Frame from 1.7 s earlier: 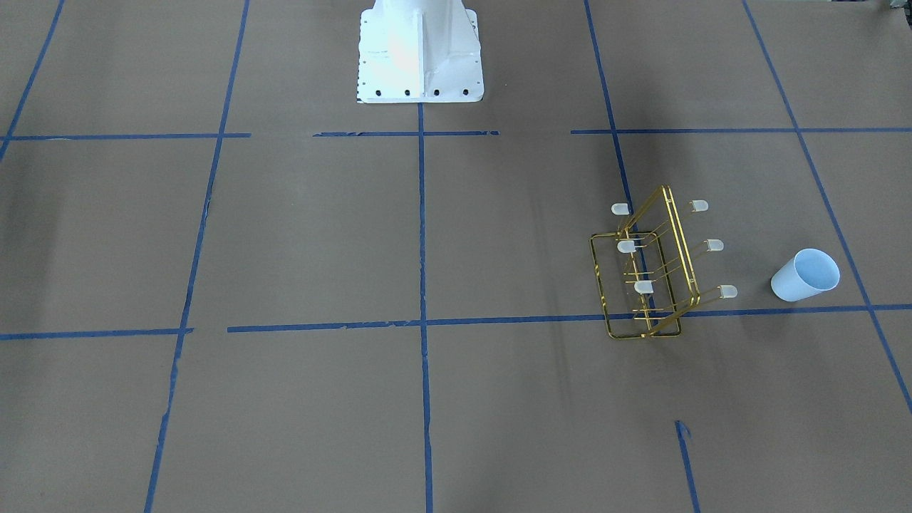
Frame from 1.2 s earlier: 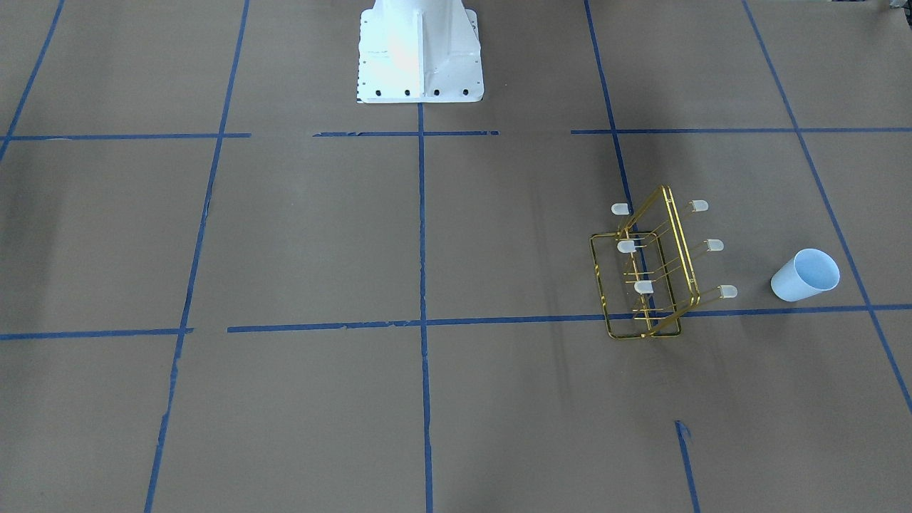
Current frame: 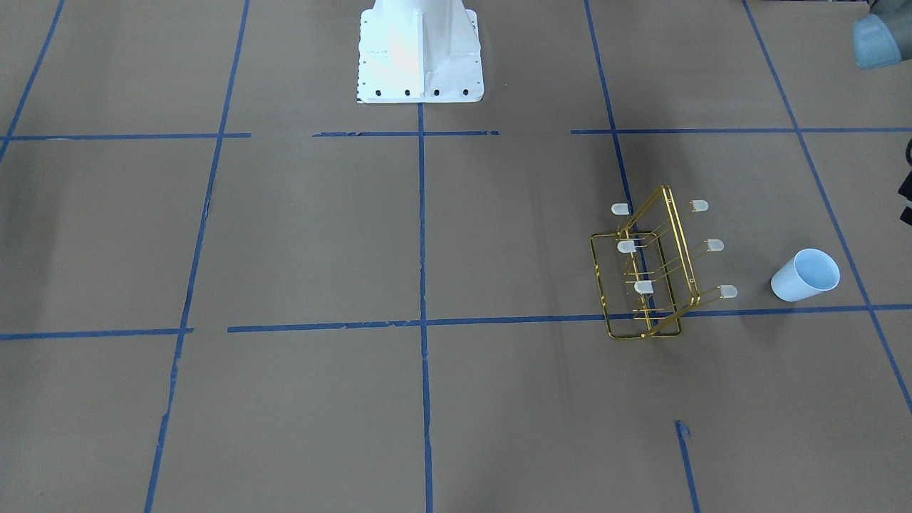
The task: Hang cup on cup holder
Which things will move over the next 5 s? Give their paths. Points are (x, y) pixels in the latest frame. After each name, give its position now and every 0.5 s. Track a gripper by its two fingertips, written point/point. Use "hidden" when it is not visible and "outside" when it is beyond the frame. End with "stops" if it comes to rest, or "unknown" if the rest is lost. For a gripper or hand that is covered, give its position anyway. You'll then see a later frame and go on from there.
robot's left gripper: outside/(909, 221) outside/(871, 225) (849, 223)/(812, 236) (823, 228)/(789, 244) (825, 232)/(791, 249) (816, 244)/(780, 262) (811, 252)/(775, 271) (811, 258)/(775, 278) (816, 262)/(779, 283) (820, 264)/(784, 286) (827, 270)/(792, 292)

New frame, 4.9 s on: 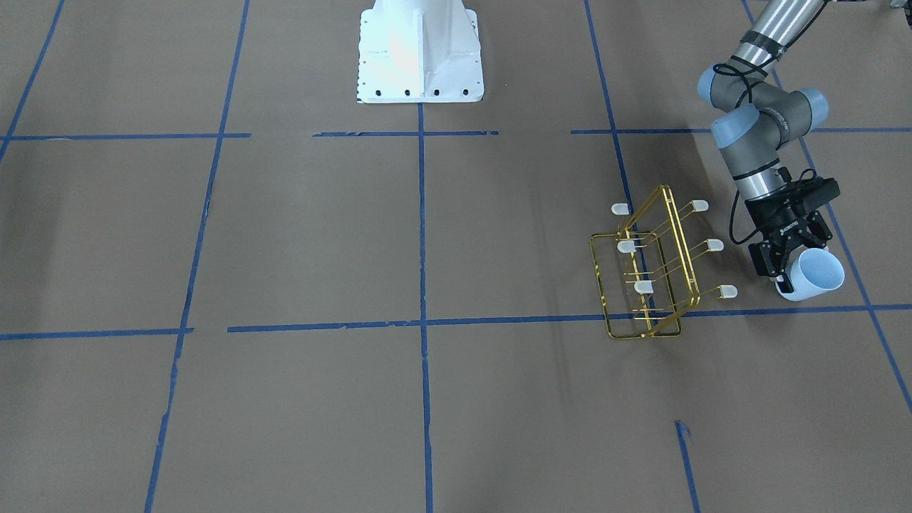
light blue cup: (811, 275) (825, 276) (839, 276) (859, 261) (888, 223) (882, 195) (857, 174) (832, 152) (810, 148) (789, 149) (768, 151)
robot's left gripper: (825, 269)/(790, 291) (829, 275)/(794, 298) (835, 285)/(810, 302) (890, 270)/(866, 285) outside (884, 220)/(905, 217) (823, 202)/(869, 196) (799, 171)/(857, 166) (801, 149)/(859, 147) (788, 149)/(837, 150) (750, 165)/(794, 164)

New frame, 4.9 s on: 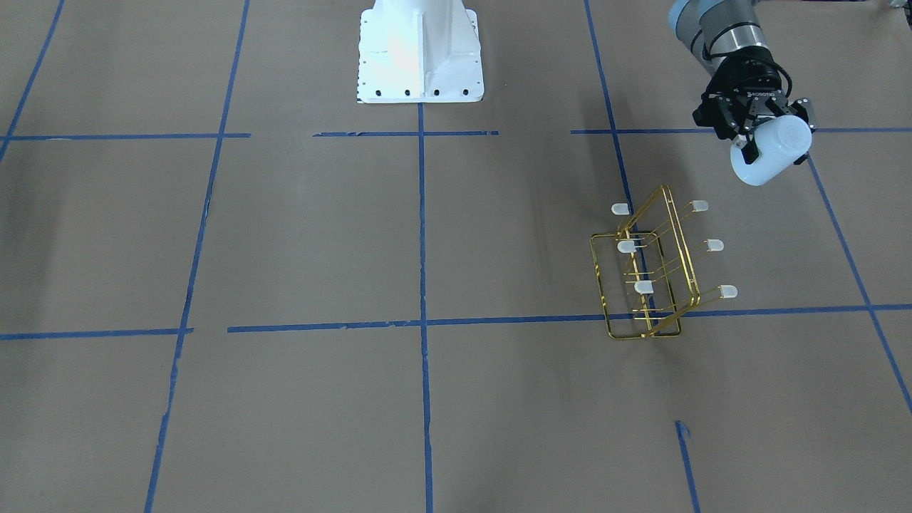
light blue cup: (771, 150) (750, 159) (729, 169) (717, 178) (717, 184) (717, 191) (708, 200) (698, 207) (692, 212) (687, 217) (686, 218)
robot's left gripper: (756, 162)/(800, 162) (726, 178)/(768, 177) (702, 183)/(744, 182) (707, 190)/(749, 189) (706, 196)/(748, 193) (703, 205)/(744, 202) (701, 208)/(742, 205) (689, 204)/(746, 200) (683, 202)/(748, 198) (697, 197)/(772, 188) (737, 204)/(803, 190)

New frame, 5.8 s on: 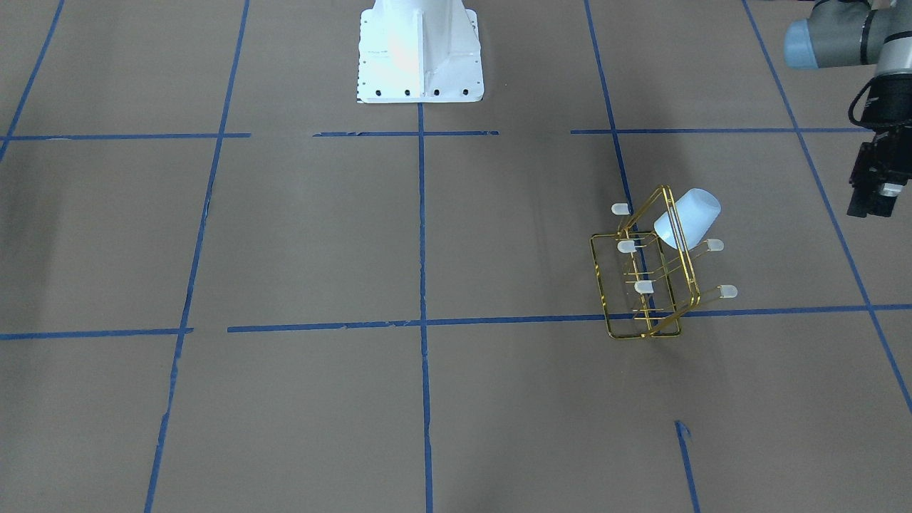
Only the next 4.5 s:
robot's left gripper: (859, 217)/(879, 217) outside outside outside outside outside outside stops

